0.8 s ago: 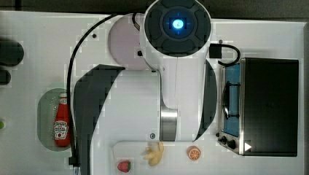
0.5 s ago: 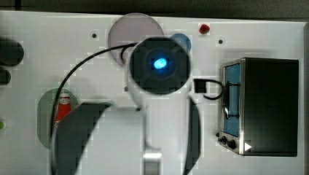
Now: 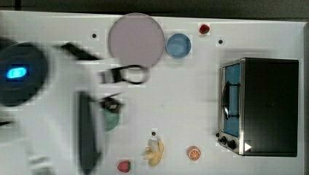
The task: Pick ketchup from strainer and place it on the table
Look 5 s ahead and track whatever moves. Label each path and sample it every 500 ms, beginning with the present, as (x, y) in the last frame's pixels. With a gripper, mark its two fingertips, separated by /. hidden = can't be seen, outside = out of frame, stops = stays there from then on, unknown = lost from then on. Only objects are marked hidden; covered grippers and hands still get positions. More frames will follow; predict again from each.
red ketchup bottle: hidden (63, 121) (63, 121) (63, 121) (63, 121) (63, 120) (62, 118) (56, 109) (97, 90) (157, 77) (180, 91)
gripper: (109, 103)/(80, 88) (51, 125)/(22, 122) (48, 132)/(22, 133) (63, 126)/(39, 125) (70, 130)/(48, 127) (70, 125)/(55, 123) (68, 127)/(52, 126) (55, 119)/(37, 116) (85, 91)/(66, 86) (163, 84)/(146, 77) (179, 104)/(165, 96)

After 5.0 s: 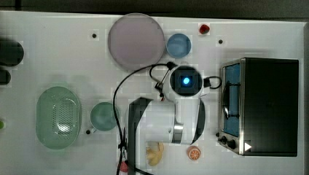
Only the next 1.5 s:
gripper: (180, 102)/(166, 94) (169, 109)/(155, 103) (171, 107)/(152, 98) (178, 89)/(155, 72)

